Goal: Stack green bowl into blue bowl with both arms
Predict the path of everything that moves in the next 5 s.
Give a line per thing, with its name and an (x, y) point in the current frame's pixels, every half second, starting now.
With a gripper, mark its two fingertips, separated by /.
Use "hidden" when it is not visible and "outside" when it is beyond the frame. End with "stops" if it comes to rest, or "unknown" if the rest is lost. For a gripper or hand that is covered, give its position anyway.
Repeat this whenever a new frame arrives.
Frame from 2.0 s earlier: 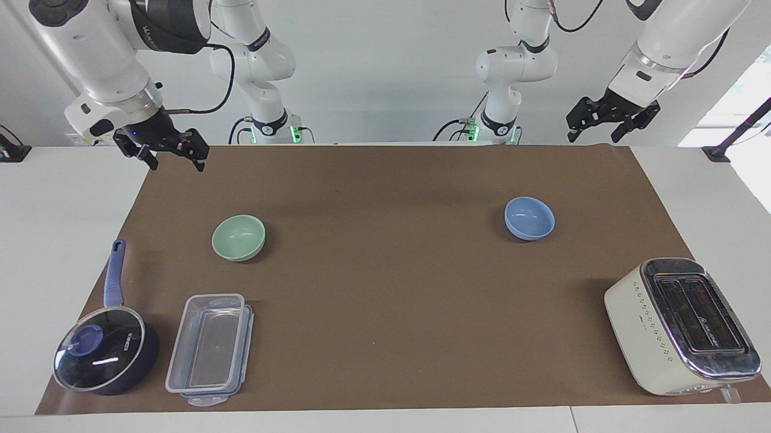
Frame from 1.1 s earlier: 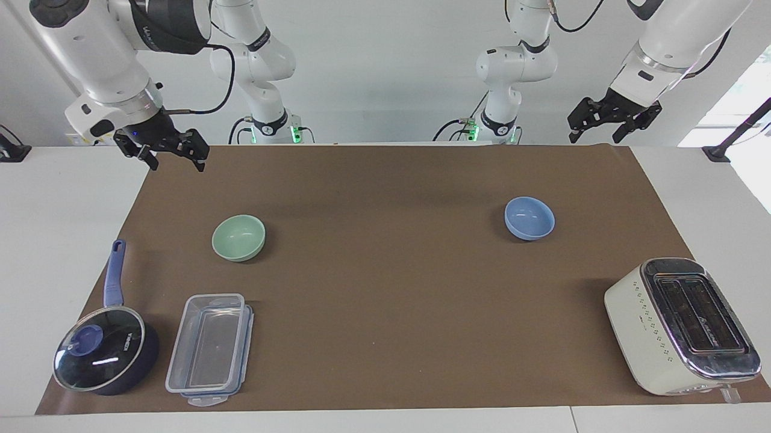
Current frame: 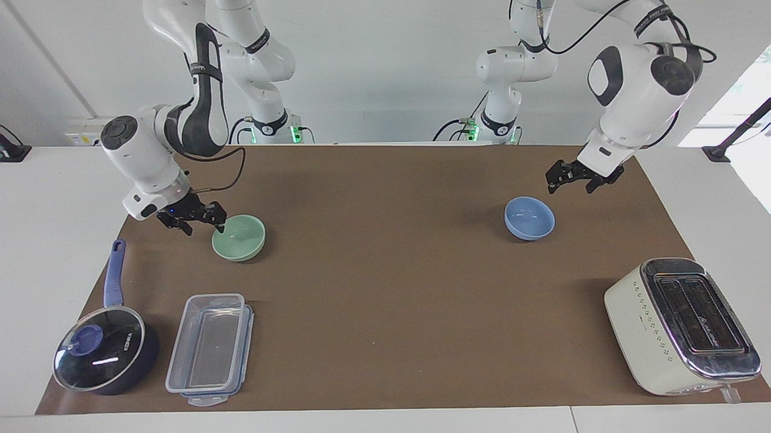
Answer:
green bowl: (239, 238) (239, 238) (239, 238) (242, 233) (243, 228) (250, 204) (270, 200) (274, 201) (318, 205) (387, 204) (404, 206)
blue bowl: (529, 219) (529, 219) (529, 219) (528, 219) (524, 216) (420, 214) (410, 217) stops
robot's left gripper: (551, 192)/(586, 191) (539, 214)/(570, 215) (539, 219)/(568, 221) (545, 221)/(552, 222) (528, 221)/(530, 221) (439, 220)/(441, 220) (430, 223)/(432, 223) (421, 220)/(442, 225) (462, 205)/(497, 210) (554, 166)/(594, 166) (568, 157)/(608, 158)
robot's right gripper: (192, 233)/(222, 231) (206, 238)/(229, 236) (211, 238)/(231, 237) (222, 238)/(225, 238) (221, 228)/(223, 228) (226, 211)/(228, 211) (248, 206)/(250, 206) (248, 207)/(250, 206) (295, 213)/(297, 212) (367, 210)/(369, 210) (380, 211)/(382, 211)

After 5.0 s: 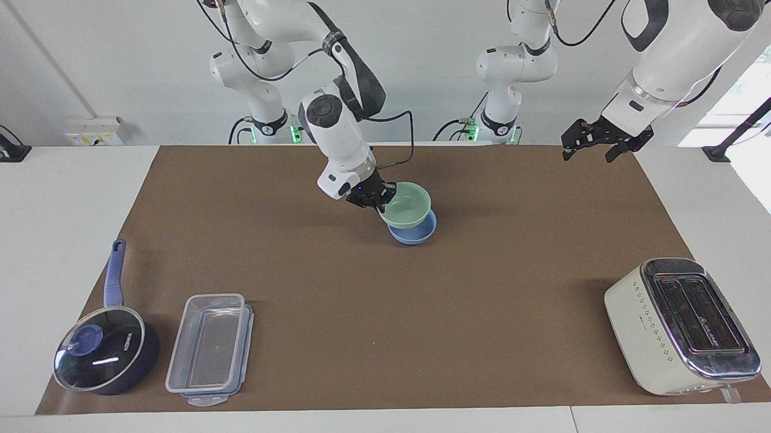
green bowl: (404, 206) (415, 207) (413, 211) (414, 213) (415, 214) stops
robot's left gripper: (569, 157)/(609, 158) (569, 157)/(610, 158) (571, 159)/(611, 157) (570, 159)/(610, 157) (569, 158)/(609, 157) (571, 157)/(612, 157) (573, 141)/(614, 141) (568, 142)/(608, 142) (572, 150)/(612, 150) stops
robot's right gripper: (380, 211)/(382, 211) (392, 213)/(394, 212) (390, 216)/(392, 216) (390, 220)/(392, 219) (393, 220)/(395, 219) (392, 220)/(394, 220) (390, 221)/(397, 220) (382, 221)/(401, 218) (324, 223)/(350, 222) (217, 193)/(261, 193) (185, 166)/(229, 167)

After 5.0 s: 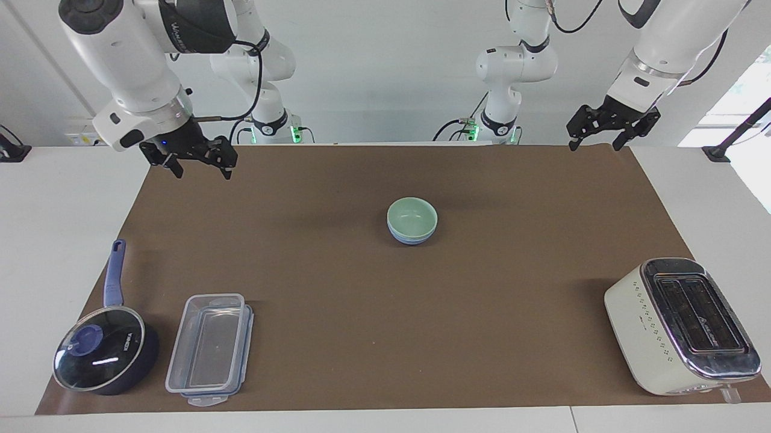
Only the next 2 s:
robot's right gripper: (184, 167)/(229, 168) (177, 161)/(221, 164) (172, 161)/(216, 165) (168, 163)/(211, 167) (158, 162)/(201, 168)

